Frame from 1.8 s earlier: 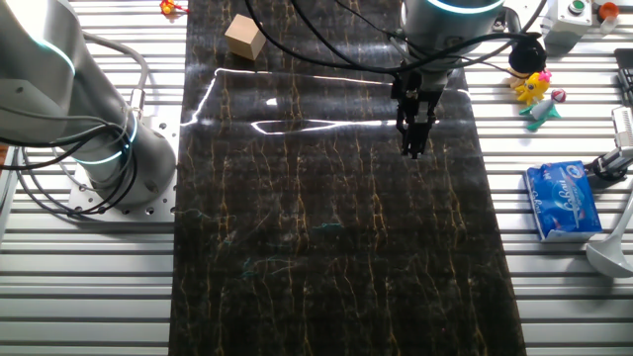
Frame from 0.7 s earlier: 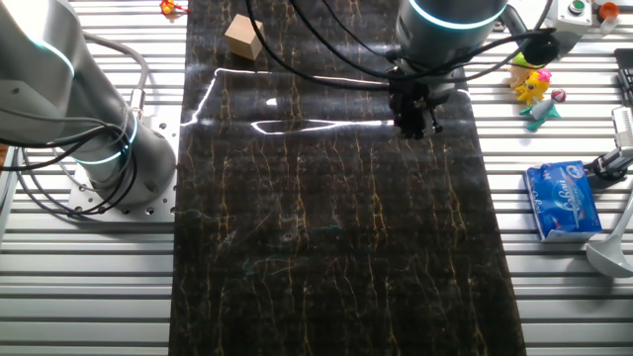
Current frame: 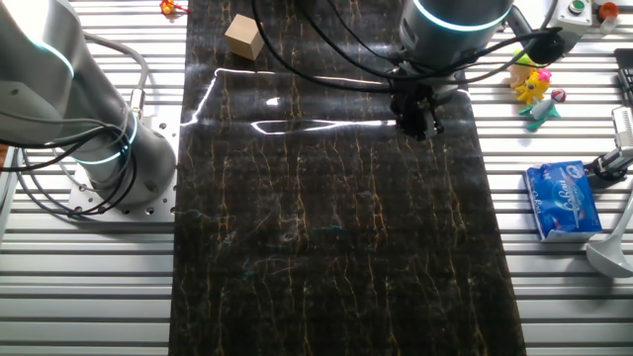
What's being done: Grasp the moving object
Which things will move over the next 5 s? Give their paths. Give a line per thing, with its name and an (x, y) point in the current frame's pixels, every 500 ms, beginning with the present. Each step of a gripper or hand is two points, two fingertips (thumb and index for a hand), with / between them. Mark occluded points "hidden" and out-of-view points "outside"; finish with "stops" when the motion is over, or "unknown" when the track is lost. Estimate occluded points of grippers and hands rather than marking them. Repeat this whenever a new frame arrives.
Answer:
yellow toy turtle with teal flippers: hidden (308, 15) (329, 65) (339, 56) hidden hidden hidden hidden hidden hidden hidden
human hand: outside (315, 4)/(300, 27) (338, 47)/(319, 75) (347, 42)/(327, 65) outside outside outside outside outside outside outside

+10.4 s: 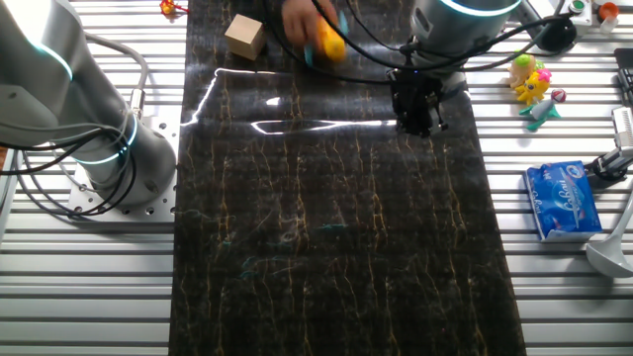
yellow toy turtle with teal flippers: (327, 38) (331, 56) (334, 74) (335, 86) (335, 87) (338, 88) (335, 90) (336, 92) (339, 93) stops
gripper: (402, 130)/(402, 130) (402, 130)/(402, 130) (401, 130)/(401, 130) (396, 127)/(404, 138) (392, 130)/(407, 146) (394, 144)/(412, 158) (391, 142)/(416, 158) (359, 108)/(387, 123) (359, 108)/(386, 123) (357, 109)/(386, 123) (343, 84)/(380, 103)

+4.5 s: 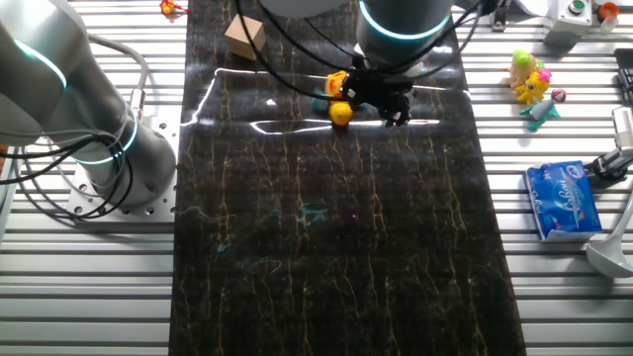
yellow toy turtle with teal flippers: (341, 95) (341, 97) (342, 99) (342, 101) (342, 102) (341, 103) (341, 104) (342, 103) (347, 92) (352, 73) (350, 62)
gripper: (357, 109)/(386, 123) (343, 84)/(380, 103) (322, 65)/(356, 82) (326, 74)/(359, 91) (333, 88)/(367, 102) (330, 90)/(363, 105) (334, 90)/(361, 104) (336, 91)/(360, 104) (342, 75)/(367, 91) (345, 58)/(370, 77) (345, 47)/(368, 66)

